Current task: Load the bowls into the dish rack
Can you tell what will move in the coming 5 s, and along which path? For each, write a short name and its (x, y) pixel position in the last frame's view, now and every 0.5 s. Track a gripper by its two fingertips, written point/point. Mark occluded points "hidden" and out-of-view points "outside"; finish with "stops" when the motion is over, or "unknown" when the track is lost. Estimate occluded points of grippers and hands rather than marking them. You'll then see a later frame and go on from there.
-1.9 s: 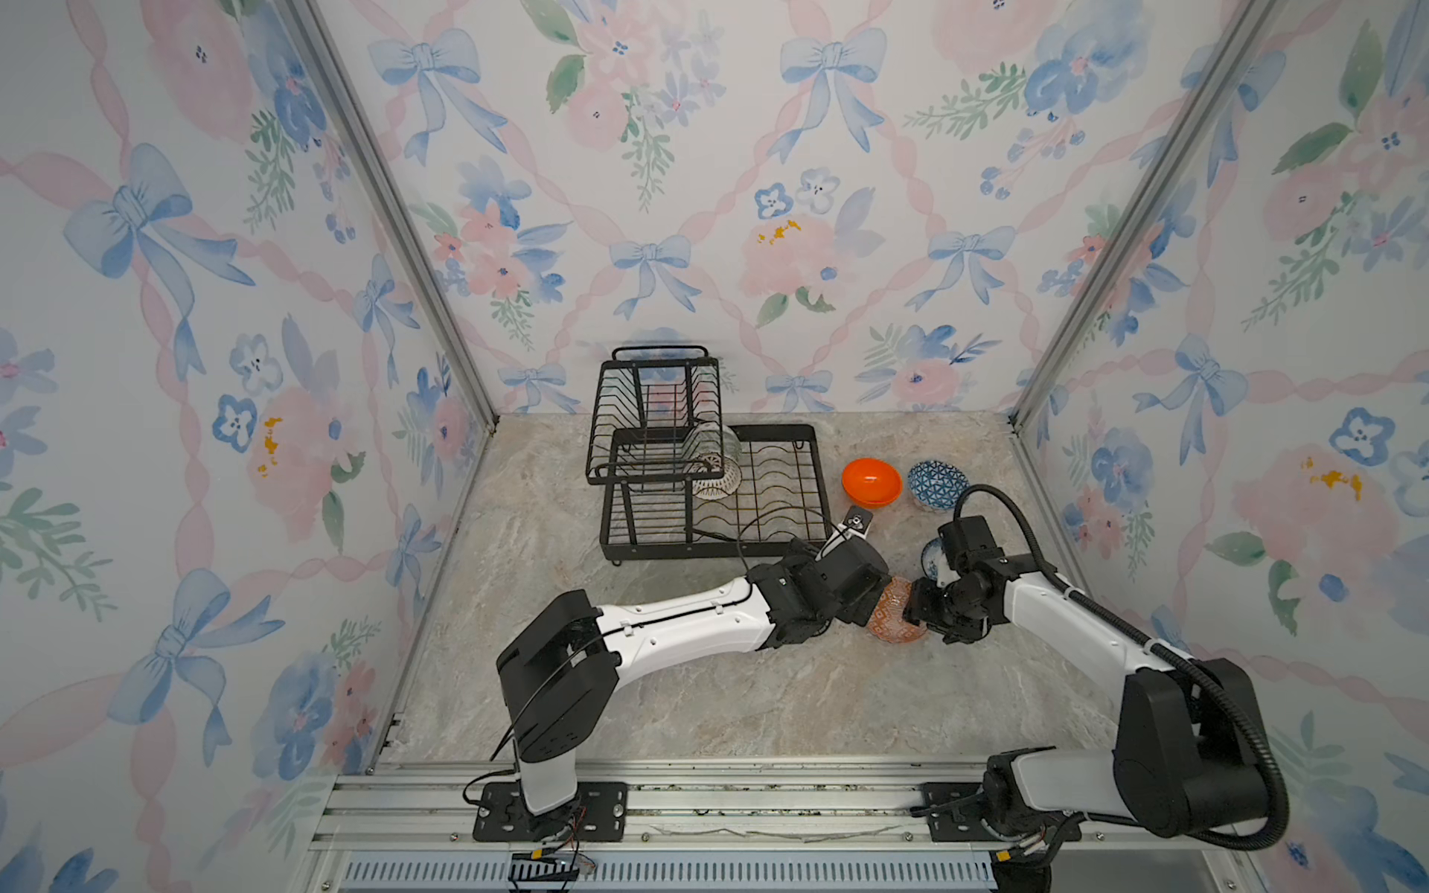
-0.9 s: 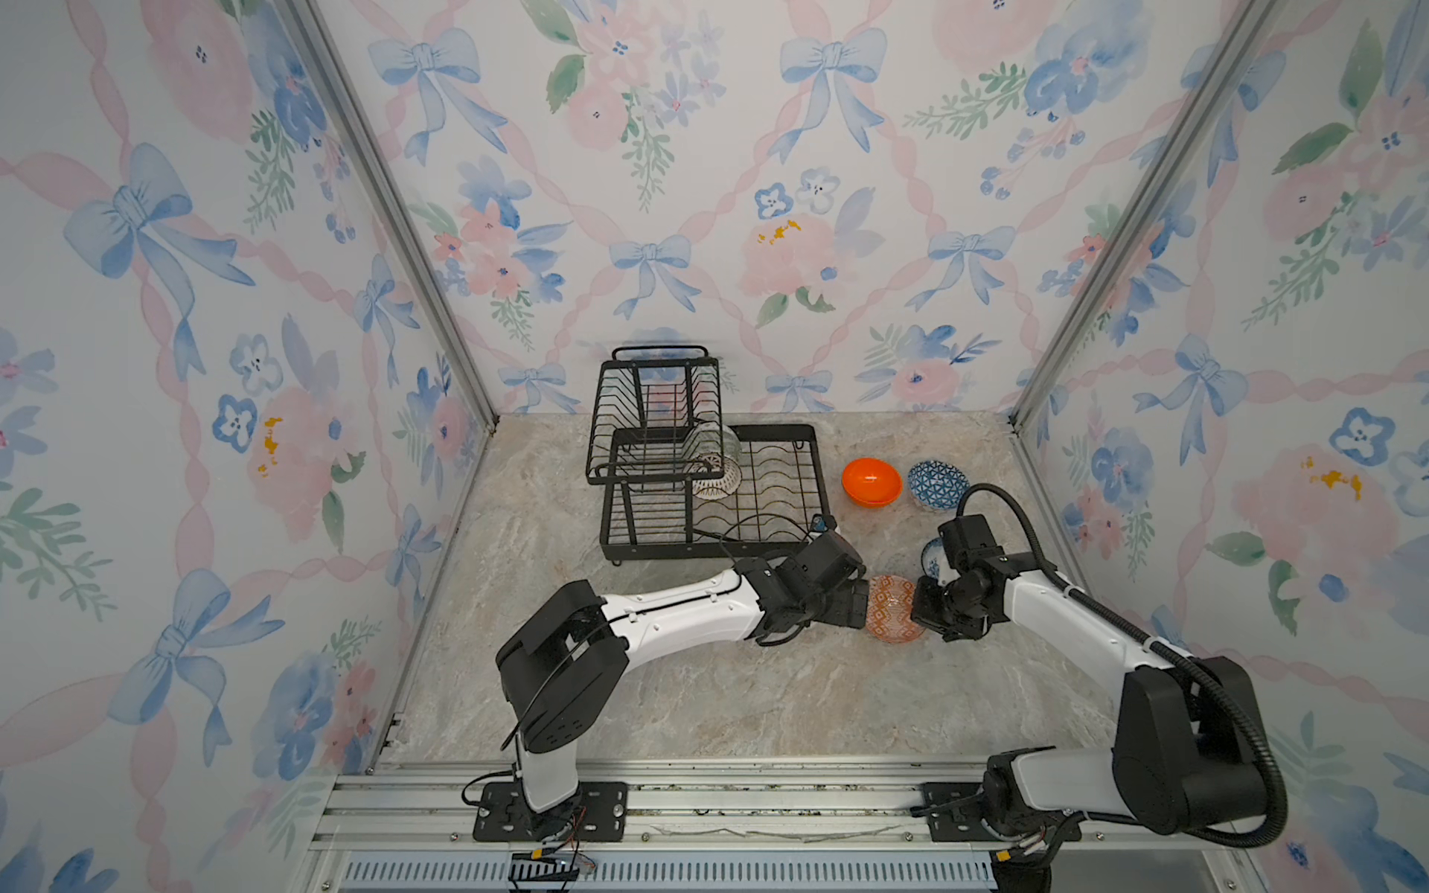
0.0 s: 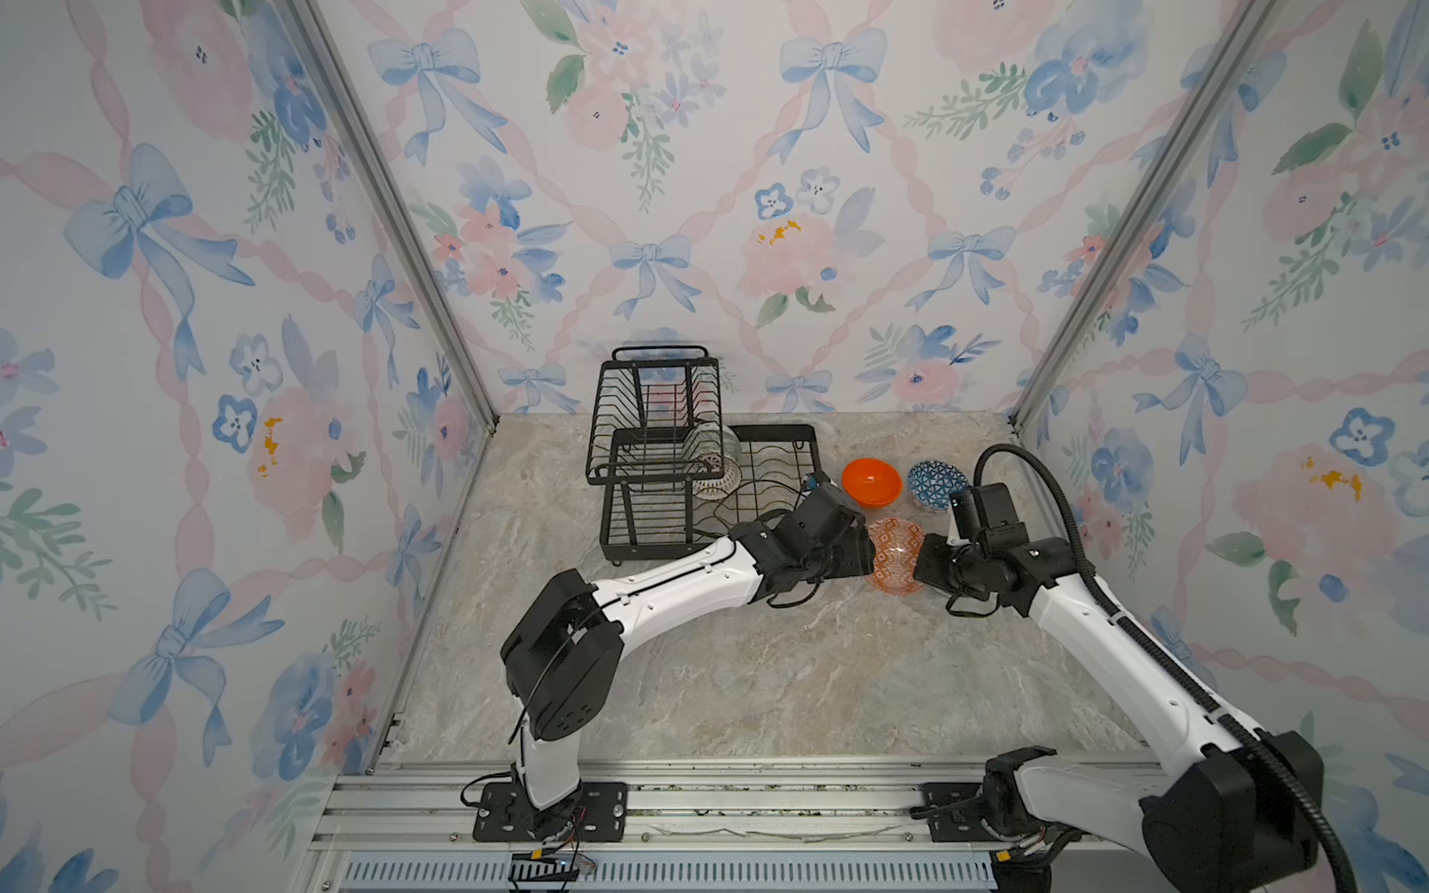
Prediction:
red patterned bowl: (893, 556) (895, 541) (893, 530) (883, 514) (864, 473) (856, 416) (860, 389) (859, 393) (855, 400) stops
robot's left gripper: (834, 557)/(874, 552) (859, 546)/(877, 543) (861, 537)/(863, 536) (850, 521)/(852, 520) (823, 482)/(825, 482) (813, 410)/(815, 410) (822, 378)/(824, 378) (826, 385)/(828, 385) (820, 391)/(823, 391) (819, 392)/(821, 392) (796, 396)/(838, 396)
robot's right gripper: (922, 566)/(925, 567) (924, 547)/(927, 548) (919, 533)/(928, 536) (908, 501)/(933, 512) (911, 466)/(959, 499) (929, 375)/(947, 428) (894, 319)/(889, 381) (872, 316)/(863, 370) (868, 338)/(863, 362) (861, 352)/(859, 358) (861, 363)/(859, 368)

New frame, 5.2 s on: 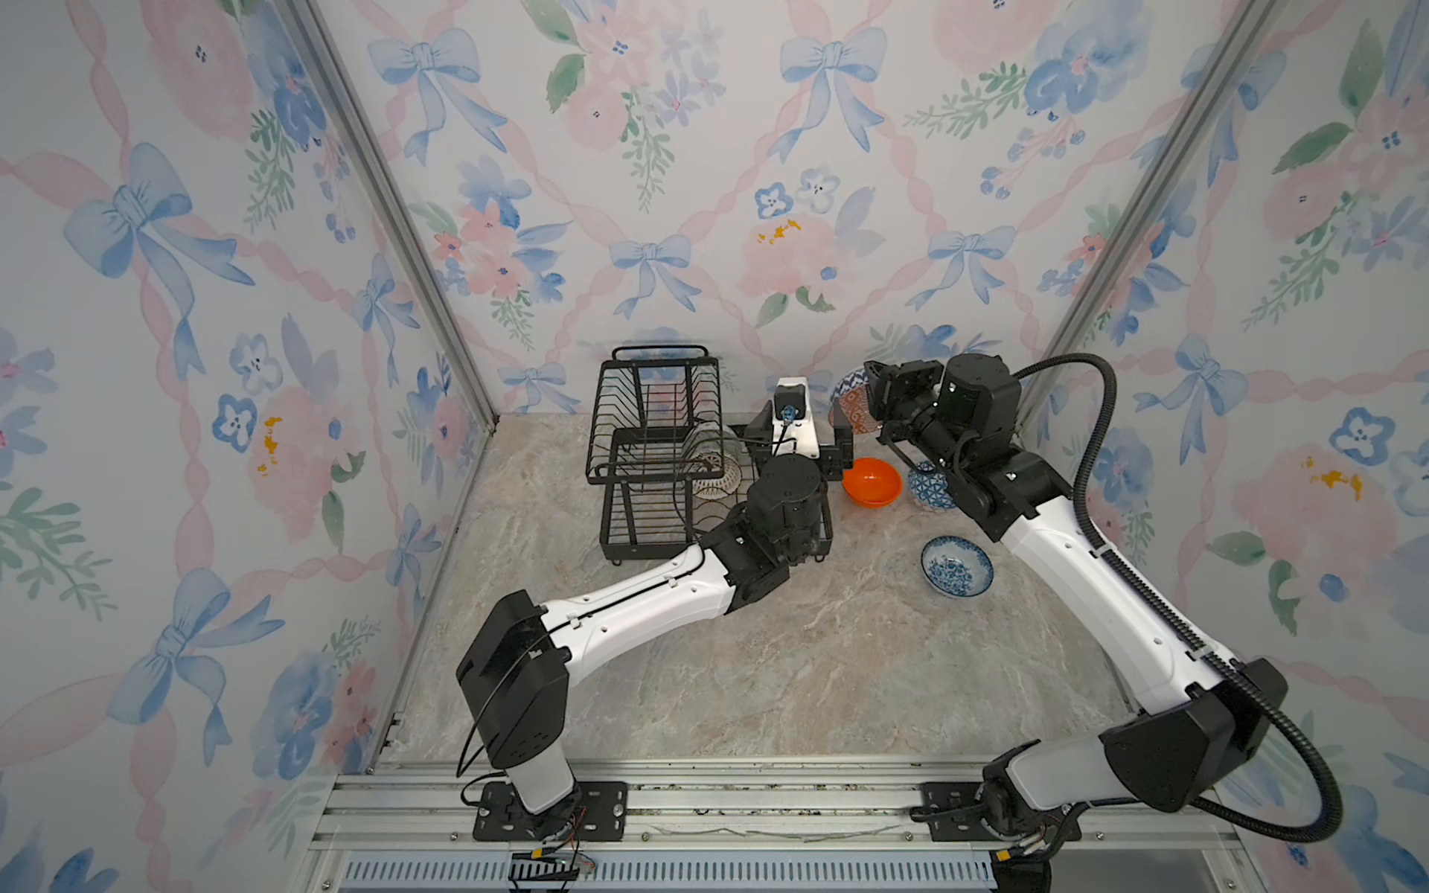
red patterned bowl: (860, 409) (855, 436) (825, 450) (776, 490) (744, 503) (726, 503) (715, 498) (707, 498) stops
robot's left gripper: (774, 403)/(837, 402) (742, 434)/(813, 437) (659, 444)/(726, 438) (652, 460)/(712, 461) (652, 485)/(711, 495) (654, 489)/(712, 501) (656, 494)/(714, 508) stops
robot's right gripper: (869, 363)/(868, 368) (873, 395)/(872, 399) (823, 415)/(824, 418) (766, 463)/(767, 466) (740, 468)/(741, 471) (724, 469)/(725, 472) (708, 465)/(709, 468) (701, 466)/(702, 469) (699, 468)/(699, 471) stops

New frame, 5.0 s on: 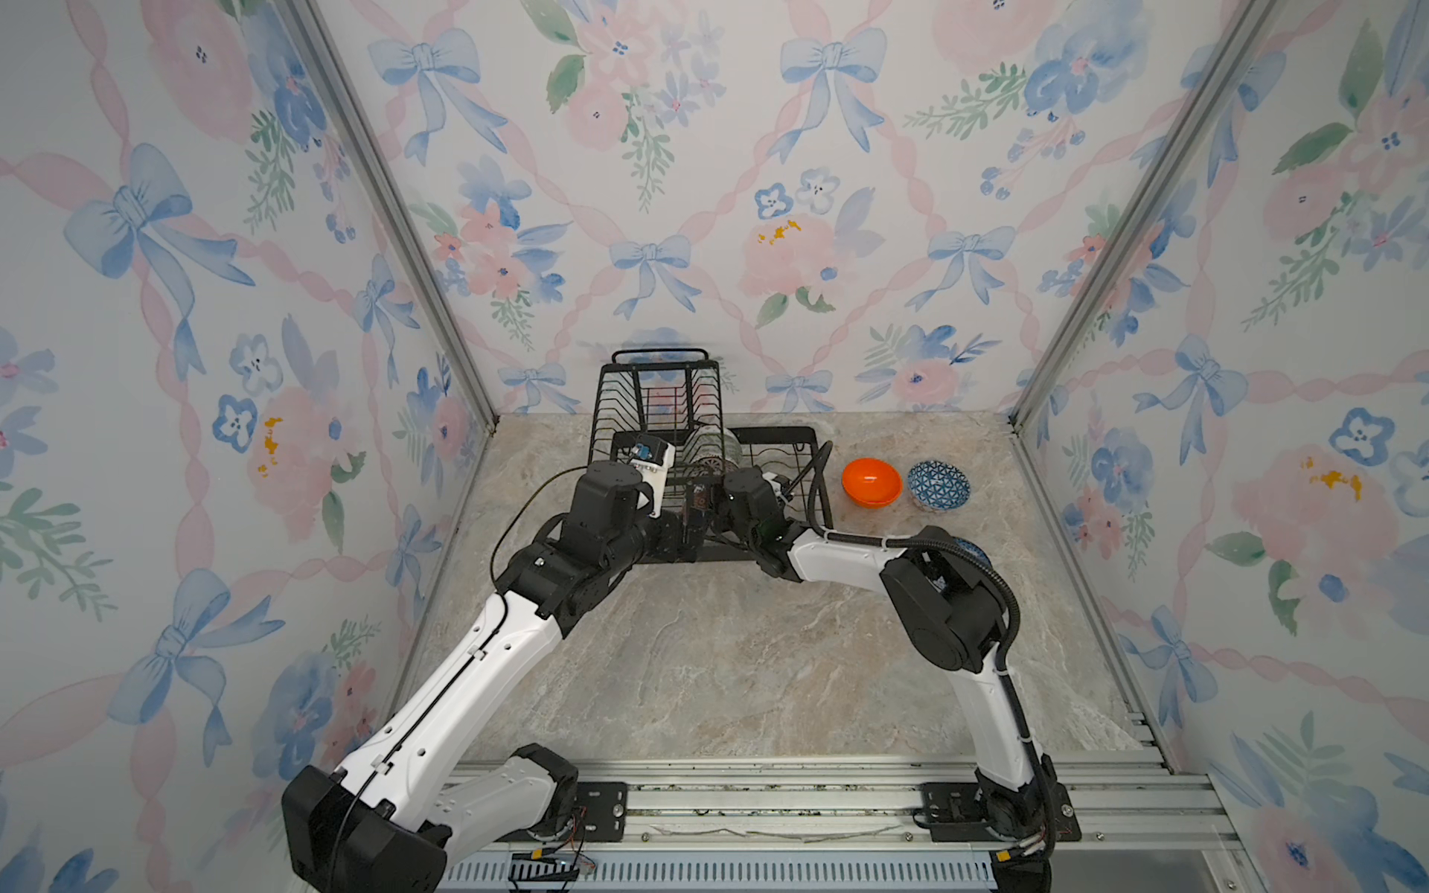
robot's left gripper: (651, 501)/(709, 515) (653, 501)/(710, 516) (655, 502)/(713, 517) (656, 503)/(713, 518) (654, 502)/(712, 517) (656, 504)/(713, 519) (657, 502)/(715, 517) (654, 499)/(712, 513) (651, 512)/(708, 526) (675, 500)/(732, 517) (749, 494)/(804, 520)
robot's right gripper: (704, 478)/(704, 481) (705, 479)/(705, 483) (702, 482)/(702, 490) (702, 483)/(702, 495) (703, 481)/(704, 496) (711, 474)/(712, 494) (722, 475)/(724, 497) (727, 468)/(732, 495) (740, 464)/(753, 494) (756, 458)/(796, 491) (872, 446)/(921, 481)

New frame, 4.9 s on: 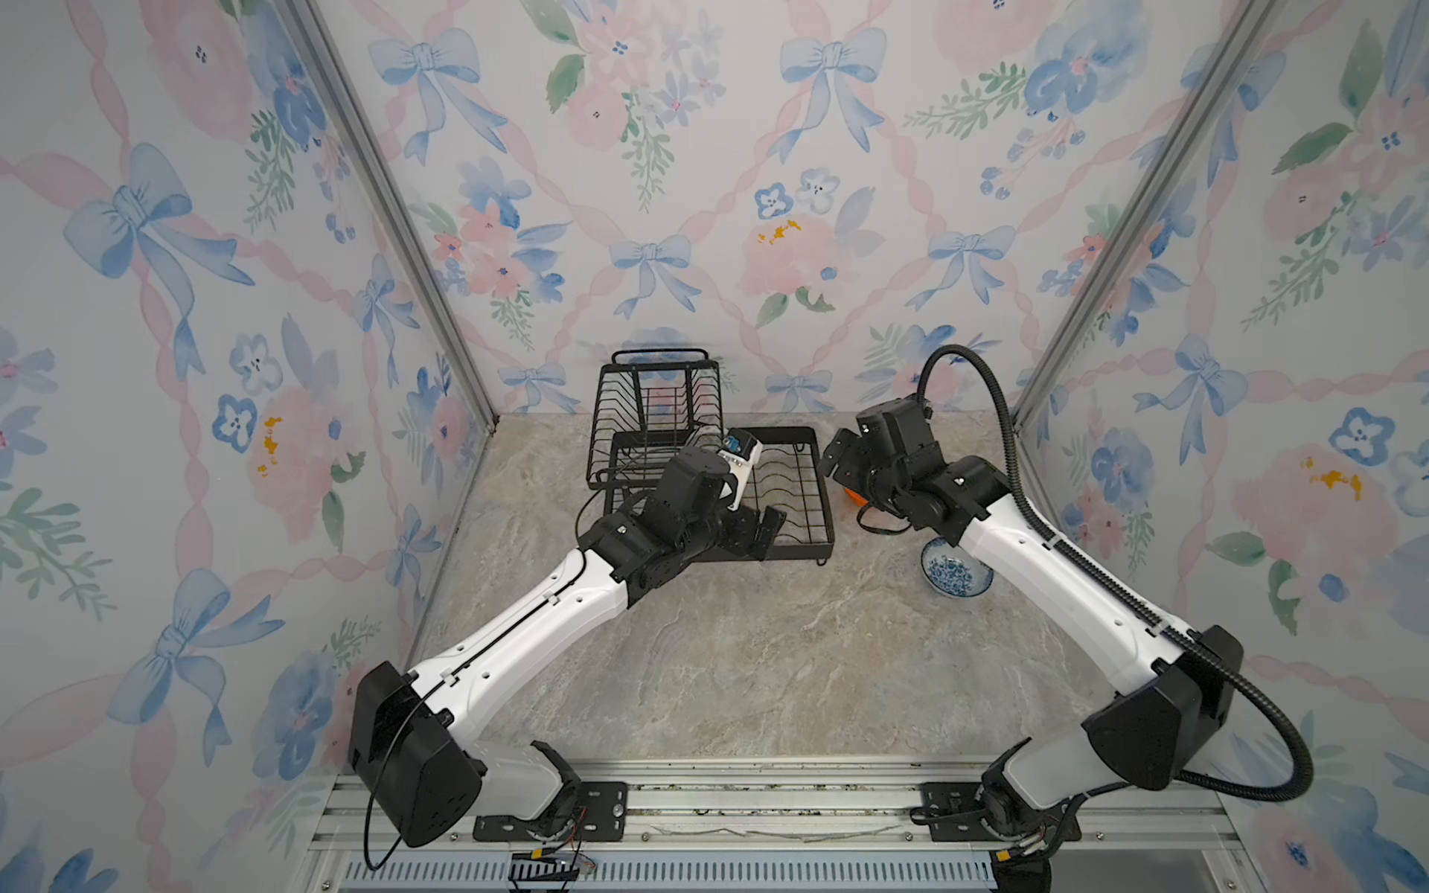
blue and white floral bowl: (956, 567) (956, 567) (955, 567) (954, 567) (953, 567) (953, 567) (953, 567) (946, 565) (931, 573) (920, 560) (902, 513)
robot's left gripper: (728, 493)/(783, 518) (819, 514)/(870, 553) (858, 539)/(902, 586) (816, 554)/(857, 600) (813, 559)/(855, 604) (814, 559)/(861, 601) (809, 558)/(859, 594) (807, 559)/(858, 592) (810, 558)/(865, 582) (816, 543)/(874, 555) (819, 487)/(877, 485)
robot's right gripper: (828, 450)/(879, 479) (973, 486)/(1009, 537) (971, 542)/(1018, 585) (953, 575)/(1005, 611) (953, 592)/(988, 614) (968, 586)/(991, 600) (973, 588)/(983, 595) (973, 585)/(976, 587) (959, 590)/(961, 592) (950, 573)/(952, 574) (934, 516)/(937, 517)

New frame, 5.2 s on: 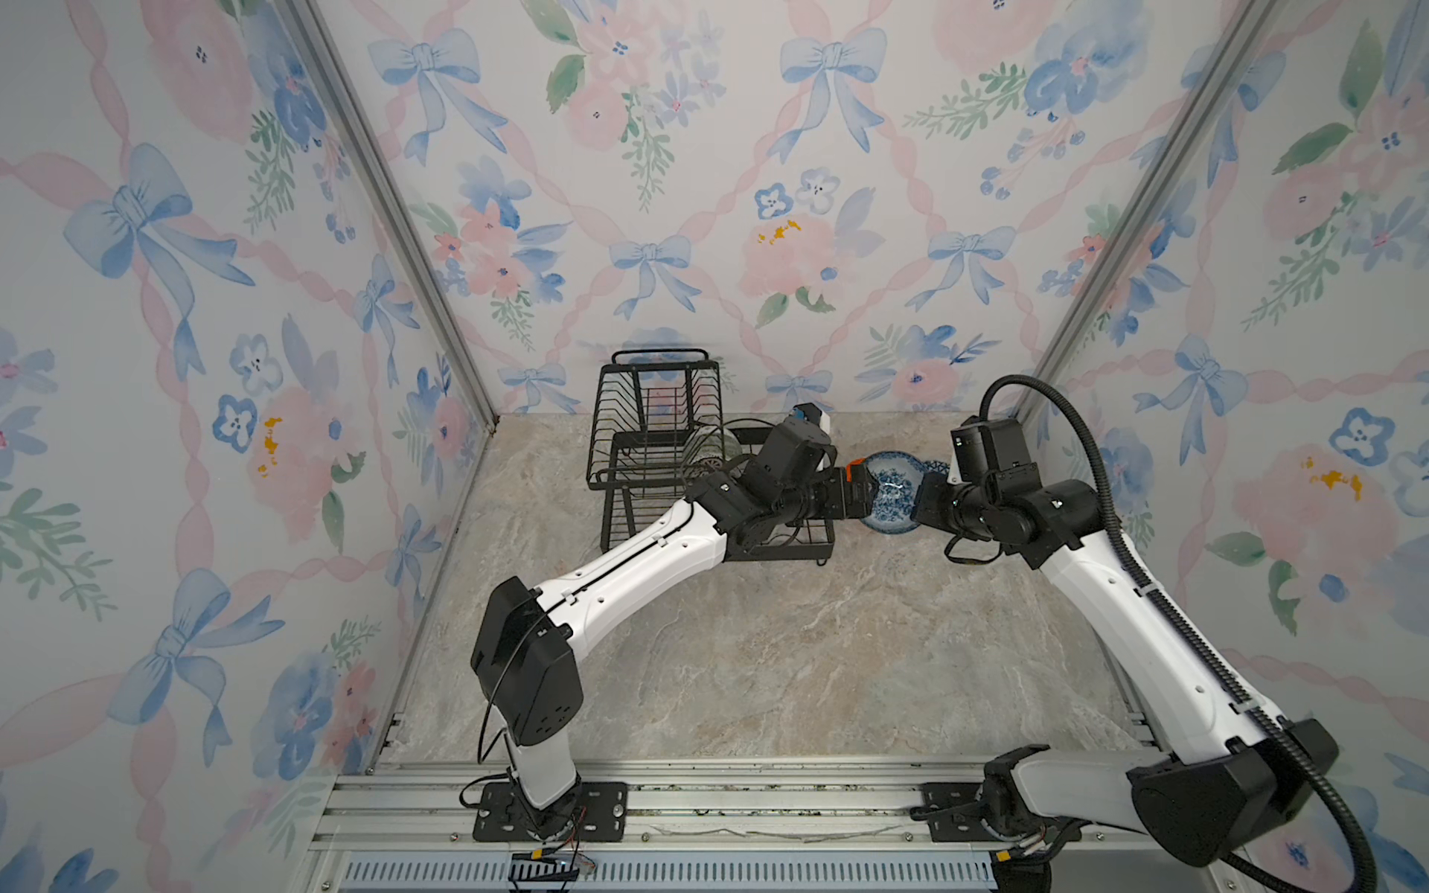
blue and white floral bowl: (893, 491) (875, 484) (871, 481) (859, 481) (854, 475) (856, 457) (849, 428) (820, 365) (813, 365) (815, 380) (826, 384)
robot's left gripper: (820, 490)/(877, 487) (825, 490)/(859, 487) (831, 487)/(842, 486) (823, 487)/(826, 487) (818, 481)/(820, 481) (824, 472)/(825, 472) (809, 436)/(811, 435) (782, 369)/(783, 369) (772, 373)/(773, 372) (776, 381)/(778, 381) (785, 385)/(787, 385)
robot's right gripper: (922, 501)/(925, 502) (904, 494)/(907, 494) (900, 489)/(902, 490) (887, 491)/(890, 491) (877, 481)/(885, 483) (868, 463)/(893, 472) (885, 429)/(934, 456) (933, 356)/(954, 408) (890, 304)/(895, 367) (841, 295)/(843, 360) (839, 306)/(837, 361)

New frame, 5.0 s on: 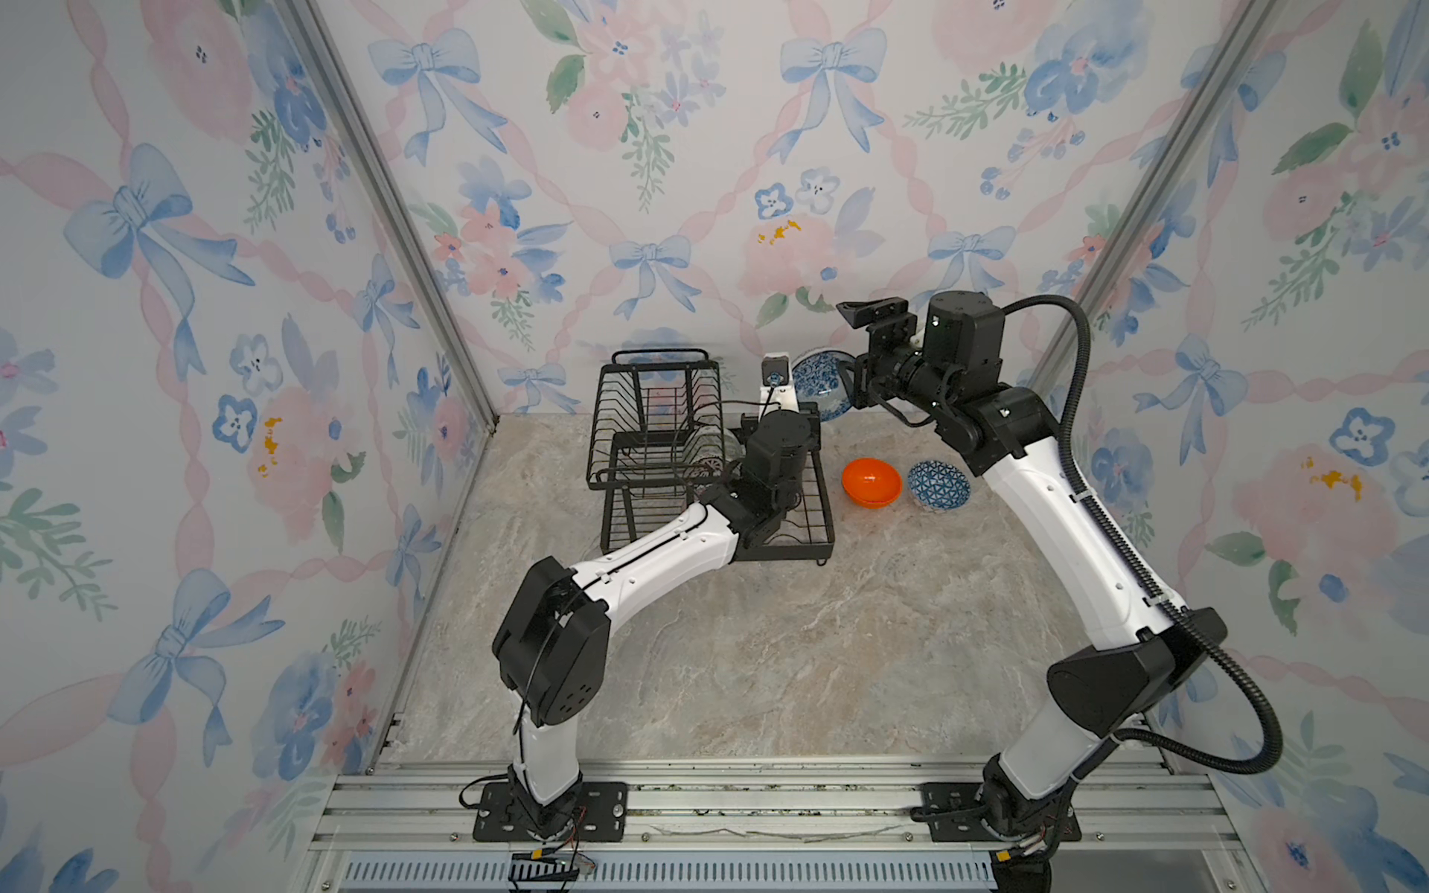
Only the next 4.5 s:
blue and white floral bowl: (826, 384) (836, 395) (846, 403) (849, 405) (844, 406) (833, 406) (819, 411) (808, 421) (803, 438) (794, 448)
robot's left gripper: (785, 385)/(787, 385) (797, 391)/(799, 391) (813, 399)/(815, 399) (813, 398)/(815, 398) (806, 403)/(808, 403) (790, 396)/(808, 397) (736, 406)/(805, 405) (722, 427)/(789, 429) (709, 442)/(775, 443) (707, 443)/(770, 446)
robot's right gripper: (839, 306)/(837, 361) (834, 338)/(833, 364) (849, 359)/(848, 366) (845, 359)/(845, 365) (838, 364)/(838, 370) (822, 370)/(822, 375) (812, 380)/(812, 384) (800, 387)/(802, 390) (791, 415)/(793, 418) (775, 425)/(778, 427)

